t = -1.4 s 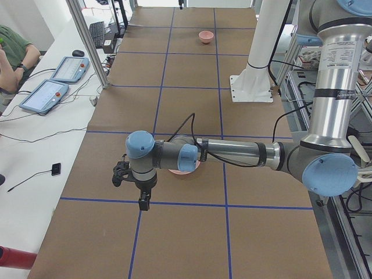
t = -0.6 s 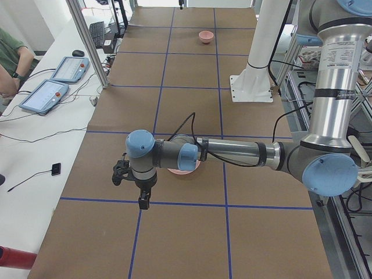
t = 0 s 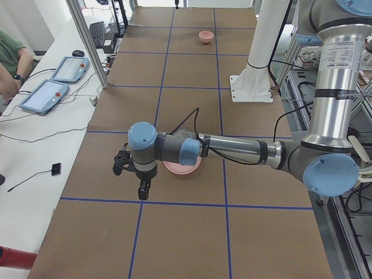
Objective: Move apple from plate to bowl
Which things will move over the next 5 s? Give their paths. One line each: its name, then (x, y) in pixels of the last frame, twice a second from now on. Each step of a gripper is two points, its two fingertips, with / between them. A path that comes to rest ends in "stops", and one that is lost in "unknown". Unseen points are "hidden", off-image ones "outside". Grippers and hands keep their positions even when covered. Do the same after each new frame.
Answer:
pink bowl: (206, 37) (206, 37) (206, 37) (206, 37) (206, 37) (206, 37) (206, 37) (203, 35) (194, 33) (186, 34) (179, 36)
left gripper: (142, 199)/(144, 195) (144, 191)/(145, 187) (145, 183)/(146, 179) (146, 176)/(148, 172) (146, 176)/(148, 172) (146, 175)/(148, 171) (146, 175)/(147, 171) (146, 172)/(147, 168) (153, 158)/(154, 154) (159, 154)/(160, 150) (164, 153)/(165, 149)
right gripper: (176, 9)/(178, 9) (184, 15)/(186, 15) (193, 21)/(194, 20) (200, 27)/(202, 26) (203, 31)/(204, 29) (204, 33)/(206, 32) (204, 35)/(205, 33) (201, 33)/(202, 32) (194, 31)/(194, 29) (187, 32)/(187, 30) (180, 33)/(181, 32)

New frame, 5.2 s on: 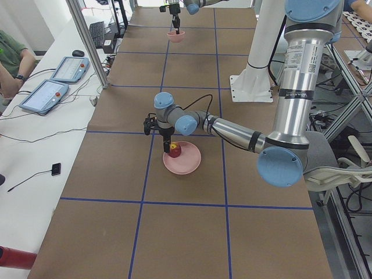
red apple: (174, 149) (174, 149) (174, 149) (174, 149) (177, 145) (178, 129) (179, 114) (180, 105) (181, 96) (179, 82) (177, 81)
pink bowl: (176, 37) (174, 40) (174, 44) (175, 50) (176, 53) hidden hidden hidden (171, 82) stops
left gripper: (166, 152)/(167, 148) (168, 153)/(169, 149) (171, 154)/(172, 149) (173, 155)/(174, 148) (176, 150)/(177, 144) (176, 133)/(177, 128) (176, 117)/(177, 112) (178, 109)/(179, 103) (180, 100)/(180, 94) (179, 86)/(179, 81) (177, 84)/(176, 79)
right gripper: (177, 34)/(178, 33) (176, 38)/(177, 36) (176, 42)/(176, 40) (177, 47)/(177, 45) (178, 51)/(178, 49) (177, 60)/(177, 58) (176, 68)/(176, 66) (172, 67)/(172, 65) (168, 66)/(168, 63) (163, 57)/(163, 55) (163, 50)/(164, 47)

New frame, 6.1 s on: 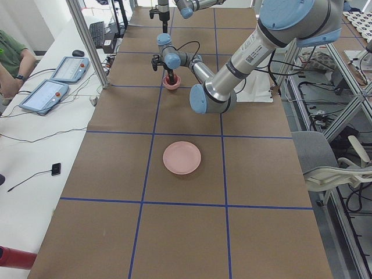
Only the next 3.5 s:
left gripper: (171, 83)/(171, 78) (170, 83)/(170, 78) (169, 83)/(169, 78) (159, 111)/(160, 106) (146, 148)/(149, 144) (133, 185)/(138, 183) (132, 203)/(137, 200) (137, 208)/(141, 204)
right gripper: (164, 34)/(166, 32) (166, 30)/(166, 28) (167, 26)/(167, 24) (170, 21)/(171, 20) (174, 17)/(175, 16) (178, 12)/(180, 11) (181, 9)/(183, 9) (183, 8)/(185, 8)

